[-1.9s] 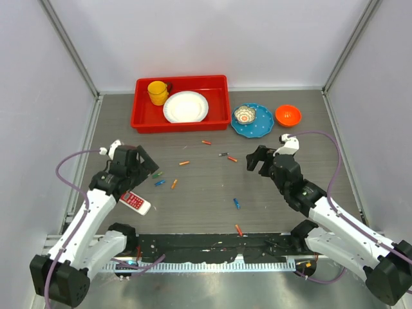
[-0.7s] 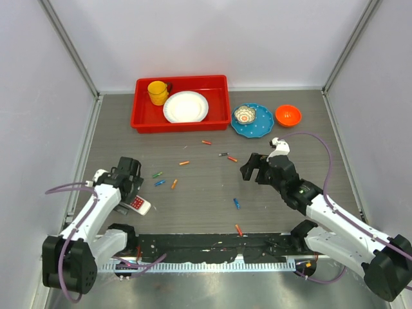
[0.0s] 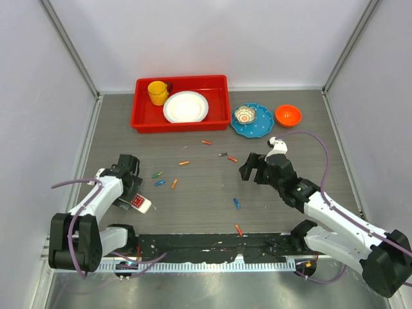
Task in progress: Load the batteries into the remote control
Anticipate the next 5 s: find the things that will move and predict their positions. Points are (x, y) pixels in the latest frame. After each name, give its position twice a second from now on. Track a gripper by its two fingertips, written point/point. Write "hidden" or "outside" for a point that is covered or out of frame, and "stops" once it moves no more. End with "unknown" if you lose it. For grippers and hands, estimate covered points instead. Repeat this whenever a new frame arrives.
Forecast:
white and red remote control: (134, 200) (134, 200) (147, 159) (161, 158) (158, 165) (142, 171) (136, 176) (132, 180) (132, 180) stops
robot's left gripper: (128, 205)/(135, 189) (129, 204)/(135, 193) (140, 161)/(146, 150) (154, 155)/(161, 147) (154, 163)/(162, 156) (136, 171)/(144, 162) (128, 178)/(135, 168) (124, 181)/(132, 171) (123, 182)/(131, 171) stops
robot's right gripper: (241, 169)/(260, 171) (240, 168)/(260, 170) (240, 158)/(260, 159) (237, 158)/(256, 159) (231, 165)/(249, 165) (208, 191)/(223, 184) (177, 192)/(190, 183) (162, 196)/(173, 185) (151, 205)/(166, 190) stops

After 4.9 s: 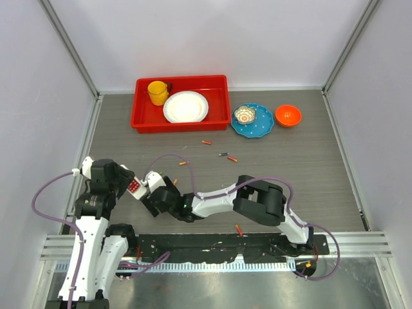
white and red remote control: (132, 183) (132, 183) (132, 183) (132, 183) (133, 184) (134, 184) (133, 184) (142, 182) (155, 174) (164, 170) (172, 167)
robot's left gripper: (124, 184)/(131, 173) (124, 185)/(131, 174) (124, 185)/(131, 174) (124, 185)/(131, 174) (124, 185)/(131, 174) (125, 186)/(132, 175) (125, 186)/(131, 175) (132, 185)/(138, 174) (150, 174)/(155, 165) (164, 170)/(170, 162) (166, 166)/(171, 159)
robot's right gripper: (150, 205)/(165, 191) (152, 203)/(165, 192) (162, 205)/(176, 192) (155, 206)/(169, 190) (150, 204)/(162, 188) (156, 201)/(164, 191) (171, 202)/(179, 193) (197, 176)/(207, 170) (214, 170)/(225, 166) (229, 175)/(241, 172) (225, 172)/(245, 168)

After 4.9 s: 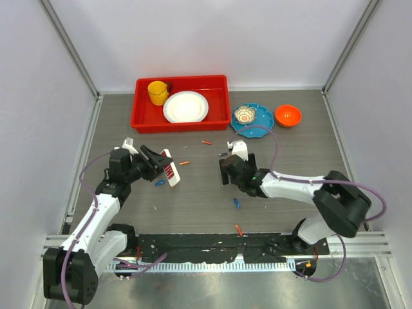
white and red remote control: (170, 168) (184, 157) (190, 155) (195, 153) (198, 154) (200, 156) (201, 155) (208, 161) (217, 167) hidden hidden
robot's left gripper: (166, 167)/(171, 160) (182, 154)/(184, 151) (190, 150)/(190, 148) (195, 150)/(195, 147) (199, 151)/(199, 148) (201, 152)/(201, 149) (202, 151)/(201, 149) (195, 149)/(199, 143) (190, 156)/(202, 150) (203, 164)/(215, 160) (212, 162)/(219, 160)
robot's right gripper: (227, 174)/(247, 170) (201, 169)/(211, 169) (200, 169)/(202, 173) (201, 166)/(204, 160) (199, 169)/(204, 163) (197, 168)/(200, 162) (198, 166)/(199, 163) (199, 169)/(206, 164) (219, 177)/(232, 168) (214, 181)/(226, 172) (213, 182)/(225, 172)

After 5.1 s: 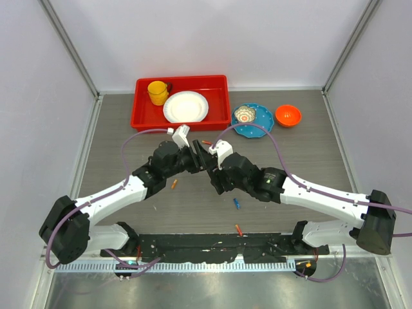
white and red remote control: hidden (215, 169) (215, 169) (202, 169) (202, 169) (202, 170) (202, 171) (202, 171) (202, 171) (201, 169) (196, 166)
robot's left gripper: (213, 162)/(220, 160) (216, 161)/(218, 161) (214, 161)/(216, 161) (201, 161)/(203, 160) (193, 160)/(194, 160) (200, 161)/(201, 162) (205, 161)/(205, 161) (207, 161)/(206, 162) (208, 162)/(207, 162) (211, 166)/(210, 167) (210, 166)/(210, 166)
robot's right gripper: (213, 182)/(225, 172) (212, 182)/(224, 172) (211, 182)/(225, 171) (217, 174)/(236, 164) (210, 174)/(224, 170) (206, 178)/(213, 172) (208, 182)/(211, 178) stops

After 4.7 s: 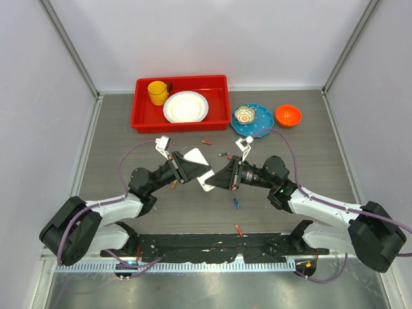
white and red remote control: (201, 169) (191, 162) (186, 162) (186, 169) (176, 172) (169, 179) (170, 184) stops
robot's left gripper: (210, 166)/(210, 166) (207, 163)/(207, 163) (190, 156)/(192, 156) (193, 171)/(195, 170) (181, 165)/(182, 165) (178, 174)/(179, 175) (179, 178)/(179, 179) (179, 179)/(180, 180) (180, 179)/(180, 180) (180, 180)/(180, 180) (181, 174)/(182, 175)
robot's right gripper: (206, 181)/(207, 179) (208, 184)/(213, 177) (233, 168)/(249, 166) (234, 150)/(256, 151) (205, 154)/(222, 150) (182, 163)/(198, 156) (179, 167)/(195, 161) (178, 165)/(194, 159) (179, 165)/(191, 160) (181, 164)/(191, 161) (209, 145)/(220, 142)

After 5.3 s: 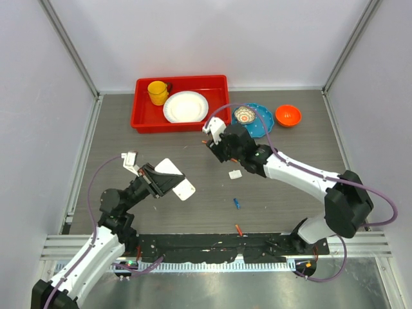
white and red remote control: (175, 179) (173, 184) (173, 186) stops
robot's left gripper: (184, 173)/(184, 174) (181, 178)/(181, 179) (181, 180)/(182, 181) stops
robot's right gripper: (215, 150)/(222, 142) (214, 185)/(216, 175) (213, 192)/(214, 182) (212, 194)/(216, 176) (196, 146)/(212, 135) (200, 149)/(223, 151) (221, 159)/(231, 162) (214, 177)/(221, 179) (214, 183)/(221, 185) stops

